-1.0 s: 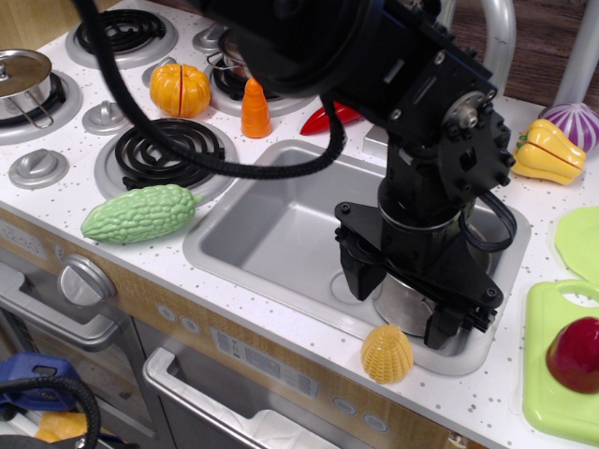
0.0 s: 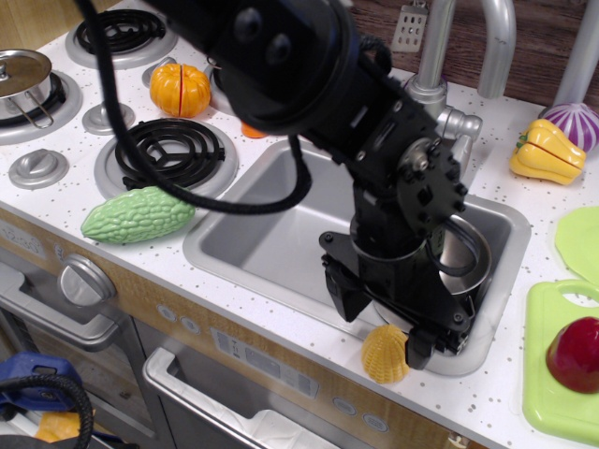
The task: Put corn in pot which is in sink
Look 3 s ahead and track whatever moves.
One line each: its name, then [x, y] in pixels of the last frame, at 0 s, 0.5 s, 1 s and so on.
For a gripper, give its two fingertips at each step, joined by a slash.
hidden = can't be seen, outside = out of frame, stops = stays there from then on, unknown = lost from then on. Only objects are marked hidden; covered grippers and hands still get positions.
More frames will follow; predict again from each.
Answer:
yellow toy corn: [387, 354] [385, 353] [380, 351] [399, 299] [430, 261] [429, 259] [423, 282]
black robot gripper: [348, 320]/[416, 367] [344, 336]/[407, 379] [354, 344]/[402, 376] [377, 290]/[422, 324] [410, 252]/[449, 287] [413, 243]/[445, 282] [402, 235]/[442, 285]

